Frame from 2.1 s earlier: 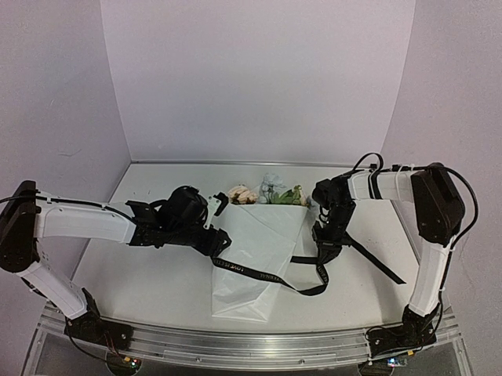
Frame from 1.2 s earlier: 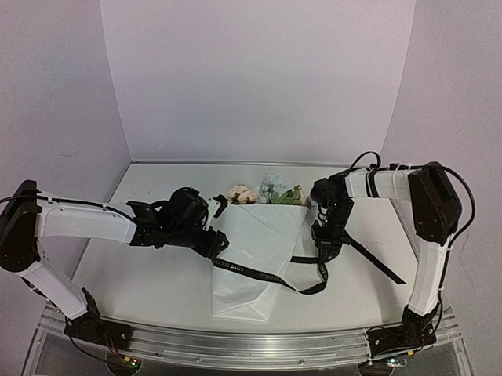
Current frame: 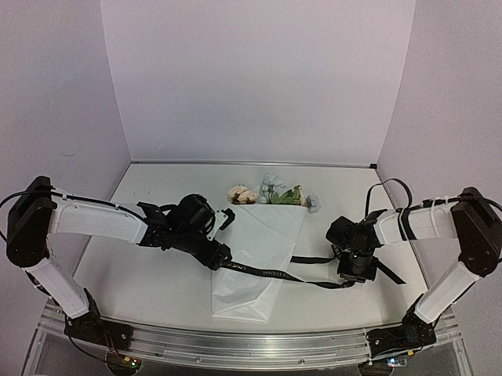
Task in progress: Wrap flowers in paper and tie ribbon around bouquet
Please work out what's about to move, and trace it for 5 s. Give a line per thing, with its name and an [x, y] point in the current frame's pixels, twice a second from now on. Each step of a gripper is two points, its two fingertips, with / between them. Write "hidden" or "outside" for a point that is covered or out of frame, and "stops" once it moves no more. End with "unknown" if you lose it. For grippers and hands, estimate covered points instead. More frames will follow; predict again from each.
black ribbon with gold lettering: [311, 266] [313, 266] [314, 266] [315, 266] [315, 266] [315, 266] [312, 264] [289, 260] stops
left gripper: [215, 270]/[220, 267] [213, 269]/[218, 266] [212, 268]/[217, 265] [212, 268]/[218, 264] [214, 272]/[225, 264] [221, 274]/[232, 267] [219, 269]/[227, 261] [217, 253]/[224, 244] [218, 252]/[228, 244] stops
right gripper: [351, 283]/[355, 283] [354, 285]/[359, 286] [360, 279]/[380, 284] [342, 249]/[361, 259] [333, 233]/[348, 244] [336, 232]/[345, 238] [329, 228]/[333, 231] [265, 228]/[268, 231] [279, 240]/[284, 243] [279, 233]/[302, 239] [292, 233]/[296, 235]

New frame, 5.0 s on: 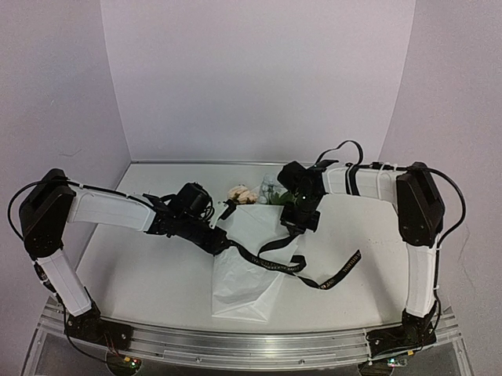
black ribbon with gold lettering: [285, 262] [282, 260] [276, 256] [276, 260] [277, 266] stops
left gripper: [218, 253]/[228, 244] [218, 249]/[227, 241] [219, 243]/[226, 236] [218, 240]/[225, 234] [220, 237]/[227, 230] [220, 237]/[227, 231] [218, 248]/[225, 242] [217, 252]/[225, 245] [220, 237]/[230, 230] stops
right gripper: [292, 233]/[296, 235] [267, 218]/[271, 219] [222, 198]/[225, 201] [233, 231]/[236, 235] [248, 267]/[251, 270] [264, 282]/[268, 286] [256, 268]/[263, 273] [251, 259]/[259, 264] [253, 259]/[262, 265] [275, 260]/[282, 264] [299, 281]/[307, 288]

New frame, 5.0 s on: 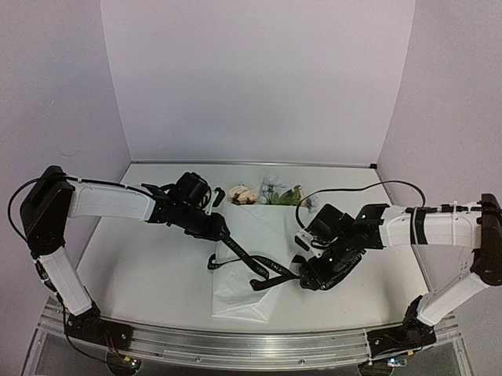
black ribbon with gold lettering: [277, 268] [277, 268] [277, 269] [277, 269] [277, 268] [277, 268] [277, 267] [277, 267] [277, 267] [277, 267] [267, 260]
left gripper: [220, 240]/[230, 233] [220, 243]/[227, 236] [217, 239]/[222, 231] [208, 228]/[212, 220] [216, 230]/[221, 223] [222, 247]/[227, 236] [222, 241]/[227, 232] [224, 238]/[229, 230] [227, 236]/[232, 230] [223, 237]/[227, 232] [188, 234]/[193, 230]
right gripper: [300, 283]/[308, 289] [306, 289]/[323, 296] [310, 293]/[325, 299] [319, 291]/[330, 296] [322, 287]/[328, 292] [322, 287]/[328, 292] [322, 287]/[328, 292] [322, 287]/[328, 292] [322, 287]/[328, 292] [322, 287]/[328, 292] [324, 283]/[330, 288]

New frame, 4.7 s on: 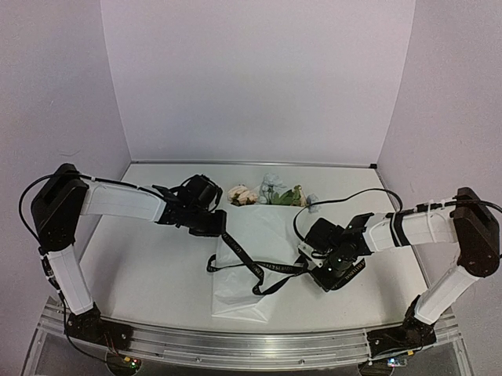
black ribbon with gold lettering: [277, 267] [262, 257] [251, 249] [254, 251] [254, 251] [254, 251] [254, 250] [254, 248] [253, 248] [250, 250] [244, 250]
left gripper: [221, 236]/[225, 231] [172, 233]/[176, 229] [130, 233]/[139, 227] [138, 246]/[158, 231] [178, 260]/[195, 246] [185, 265]/[207, 256] [194, 258]/[209, 251] [201, 252]/[209, 245] [202, 251]/[206, 244] [195, 252]/[198, 247] [179, 246]/[181, 242]
right gripper: [322, 287]/[328, 292] [326, 281]/[331, 287] [328, 275]/[334, 280] [326, 270]/[331, 275] [324, 270]/[330, 275] [323, 270]/[328, 275] [322, 270]/[328, 275] [323, 268]/[328, 273] [323, 265]/[328, 269] [326, 261]/[331, 264] [340, 258]/[346, 262]

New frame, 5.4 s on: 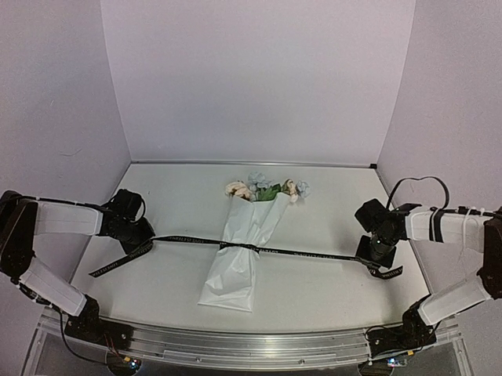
flower bouquet in white paper: [246, 239] [257, 241] [262, 242] [264, 243] [265, 243] [265, 243] [265, 243] [262, 244] [258, 244] [254, 244] [250, 244]
black ribbon with gold lettering: [239, 248] [246, 252] [251, 254] [255, 254] [257, 255] [257, 255] [257, 255] [257, 255] [258, 256] [258, 259] [259, 261]
left gripper: [150, 243]/[154, 238] [122, 253]/[136, 241] [132, 260]/[151, 246] [170, 264]/[189, 250] [203, 268]/[223, 255] [213, 269]/[239, 261] [215, 267]/[239, 257] [223, 254]/[230, 249] [214, 253]/[218, 249] [202, 254]/[205, 250] [189, 255]/[192, 250]
right gripper: [366, 263]/[371, 266] [382, 269]/[387, 272] [375, 269]/[381, 274] [351, 266]/[359, 273] [329, 266]/[340, 274] [312, 274]/[329, 282] [301, 277]/[318, 283] [302, 266]/[308, 270] [306, 264]/[310, 269] [311, 264]/[314, 270] [316, 263]/[319, 271]

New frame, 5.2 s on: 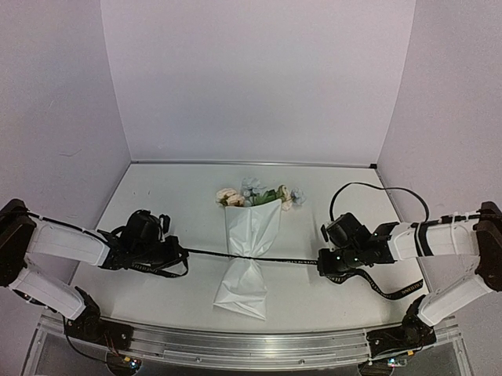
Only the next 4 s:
flower bouquet in white paper: [249, 244] [253, 246] [257, 249] [261, 251] stops
black ribbon with gold lettering: [259, 262] [262, 264] [265, 266] [267, 268] [272, 270] [277, 271] stops
left gripper: [185, 255]/[187, 251] [200, 250]/[203, 246] [214, 245]/[218, 241] [228, 240]/[233, 236] [255, 256]/[260, 252] [282, 271]/[287, 268] [281, 275]/[293, 269] [273, 277]/[293, 266] [255, 260]/[282, 248]
right gripper: [318, 263]/[320, 271] [320, 268]/[323, 275] [322, 273]/[326, 280] [324, 278]/[329, 284] [322, 274]/[328, 279] [320, 270]/[327, 274] [325, 270]/[341, 274] [333, 271]/[359, 277] [338, 274]/[368, 281]

